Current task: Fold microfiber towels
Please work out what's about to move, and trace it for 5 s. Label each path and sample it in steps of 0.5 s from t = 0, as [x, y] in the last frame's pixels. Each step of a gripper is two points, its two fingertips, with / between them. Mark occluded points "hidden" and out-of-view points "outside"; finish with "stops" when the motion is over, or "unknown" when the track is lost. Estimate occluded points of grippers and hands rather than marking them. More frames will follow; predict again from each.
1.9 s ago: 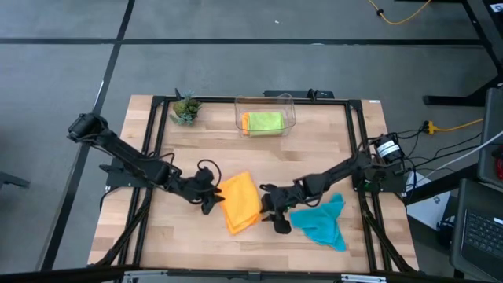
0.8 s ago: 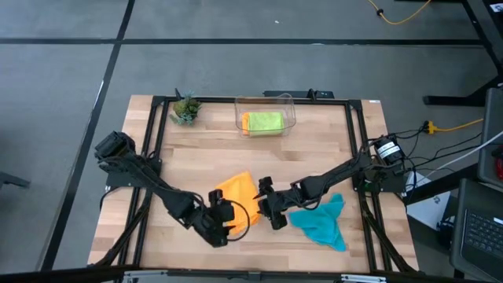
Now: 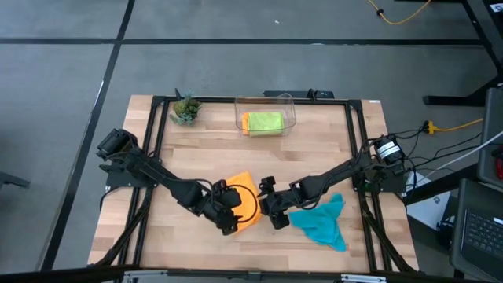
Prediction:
robot's left gripper: [237, 200]/[242, 216] [239, 201]/[244, 218] [239, 210]/[241, 219] [238, 211]/[240, 220] [238, 219]/[240, 228] [238, 217]/[239, 226] [233, 220]/[234, 230] [231, 216]/[233, 231] [231, 213]/[233, 225] stops
robot's right gripper: [262, 213]/[257, 198] [262, 213]/[257, 198] [262, 212]/[257, 198] [261, 212]/[257, 198] [261, 212]/[257, 197] [265, 218]/[259, 204] [264, 221]/[257, 207] stops

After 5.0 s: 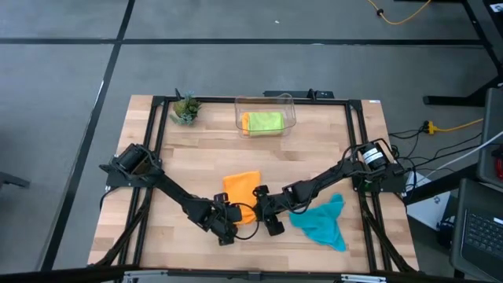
orange microfiber towel: [242, 198] [243, 201] [245, 205] [246, 209] [248, 214] [248, 213] [248, 207] [245, 206] [243, 202] [242, 193] [243, 185]
robot's left gripper: [231, 212]/[232, 223] [230, 216]/[230, 218] [232, 224]/[232, 224] [237, 237]/[237, 237] [239, 239]/[239, 239] [240, 233]/[241, 238] [242, 227]/[244, 237] [222, 223]/[226, 233] [211, 194]/[215, 203] [216, 187]/[220, 196] [226, 190]/[229, 199]
robot's right gripper: [259, 218]/[256, 209] [257, 213]/[257, 212] [258, 216]/[258, 216] [263, 229]/[263, 229] [263, 226]/[263, 226] [262, 223]/[262, 223] [257, 213]/[257, 212] [258, 213]/[258, 212] [256, 203]/[256, 202] [254, 193]/[255, 192] [256, 182]/[256, 182]

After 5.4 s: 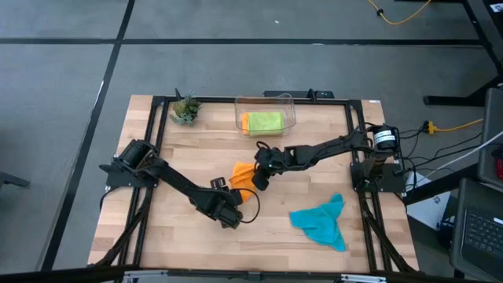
orange microfiber towel: [243, 182] [242, 180] [241, 180] [240, 180] [234, 186] [228, 193] stops
robot's left gripper: [230, 195]/[232, 204] [238, 199]/[240, 209] [249, 176]/[252, 185] [236, 180]/[239, 187] [225, 189]/[227, 197] [223, 193]/[225, 201] [216, 194]/[218, 204] stops
robot's right gripper: [255, 172]/[257, 170] [251, 171]/[253, 167] [251, 170]/[254, 167] [249, 176]/[251, 173] [257, 179]/[258, 175] [266, 191]/[267, 187] [243, 199]/[242, 194] [242, 191]/[242, 186] [243, 199]/[244, 183] [243, 195]/[244, 179] [242, 188]/[242, 187]

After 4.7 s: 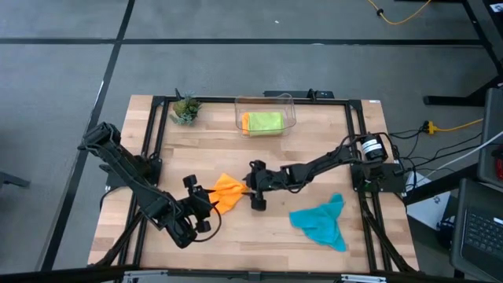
orange microfiber towel: [226, 193] [225, 193] [227, 190] [231, 189] [233, 189] [234, 189] [235, 189] [237, 188] stops
robot's left gripper: [216, 191]/[219, 200] [216, 191]/[219, 200] [216, 191]/[219, 200] [219, 175]/[225, 185] [225, 177]/[231, 188] [225, 177]/[231, 188] [227, 177]/[233, 187] [234, 177]/[239, 190] [233, 173]/[240, 189] [236, 173]/[241, 189] [222, 173]/[228, 187]
robot's right gripper: [242, 193]/[243, 180] [237, 188]/[237, 187] [241, 182]/[241, 182] stops

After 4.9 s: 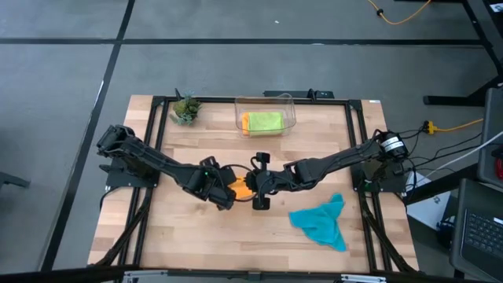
orange microfiber towel: [240, 187] [239, 186] [239, 186] [238, 190] [238, 203] [237, 219] [236, 220] [233, 207] [234, 198] [234, 192] [234, 193]
robot's left gripper: [223, 172]/[229, 187] [217, 176]/[222, 189] [218, 184]/[220, 187] [217, 185]/[217, 185] [215, 200]/[215, 200] [216, 225]/[216, 225] [216, 224]/[216, 224] [209, 200]/[209, 200] [210, 185]/[210, 185] [211, 181]/[211, 181] [217, 194]/[217, 194]
robot's right gripper: [244, 180]/[244, 180] [244, 180]/[244, 180] [244, 180]/[244, 180] [243, 180]/[243, 180] [243, 194]/[243, 194] [242, 209]/[242, 209] [240, 205]/[240, 205] [238, 187]/[238, 187] [239, 173]/[239, 173] [240, 170]/[240, 170] [243, 183]/[243, 183]

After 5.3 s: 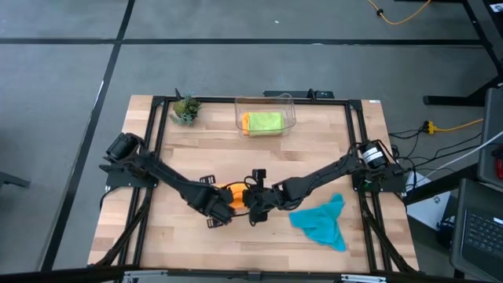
robot's left gripper: [217, 201]/[217, 201] [215, 203]/[216, 209] [210, 206]/[212, 216] [197, 180]/[197, 191] [209, 173]/[211, 183] [209, 173]/[211, 183] [208, 174]/[211, 183] [212, 178]/[215, 187] [222, 187]/[224, 196] [224, 193]/[226, 201] [225, 194]/[228, 203]
robot's right gripper: [245, 191]/[245, 191] [251, 206]/[250, 199] [264, 200]/[264, 190] [284, 180]/[283, 170] [245, 194]/[244, 185] [224, 203]/[224, 195] [224, 200]/[223, 193] [255, 185]/[255, 179] [261, 191]/[264, 186] [255, 198]/[261, 194] [243, 200]/[251, 195]

